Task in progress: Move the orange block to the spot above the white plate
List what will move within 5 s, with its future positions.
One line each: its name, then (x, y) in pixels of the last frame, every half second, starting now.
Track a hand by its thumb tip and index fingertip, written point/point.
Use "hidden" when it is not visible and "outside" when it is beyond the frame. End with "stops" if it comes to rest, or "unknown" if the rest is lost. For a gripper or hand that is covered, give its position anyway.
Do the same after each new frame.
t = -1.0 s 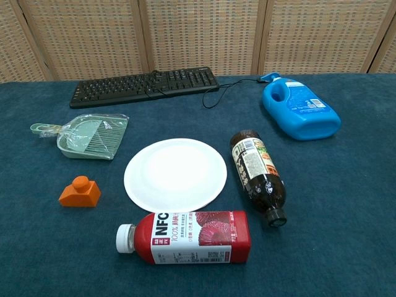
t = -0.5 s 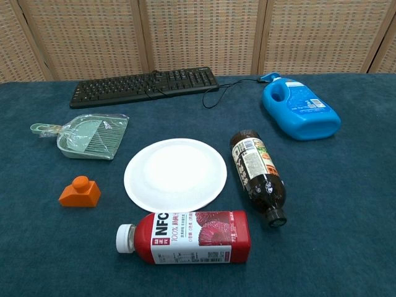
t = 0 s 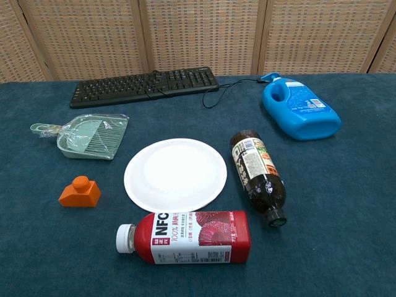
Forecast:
orange block: (81, 193) (81, 193) (81, 193) (81, 193) (81, 193) (81, 196) (93, 174) (117, 148) (142, 135) (159, 119) (178, 122)
robot hand: outside outside (0, 157)/(30, 124) (36, 180)/(60, 148) (57, 198)/(77, 170) (68, 204)/(82, 182) (83, 183)/(94, 161) (108, 156)/(117, 135) (134, 142)/(142, 122) (154, 125)/(159, 108) (172, 127)/(178, 110)

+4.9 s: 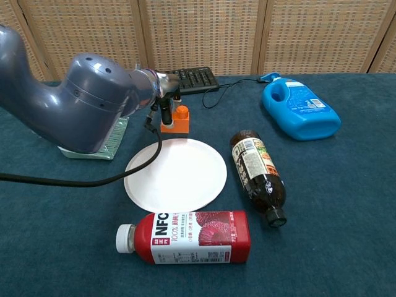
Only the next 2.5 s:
orange block: (177, 121) (180, 126) (183, 127) stops
robot hand: (171, 126)/(177, 110) (175, 130)/(180, 114) (178, 132)/(183, 115) (179, 131)/(186, 106) (187, 120)/(194, 81) (145, 109)/(155, 56)

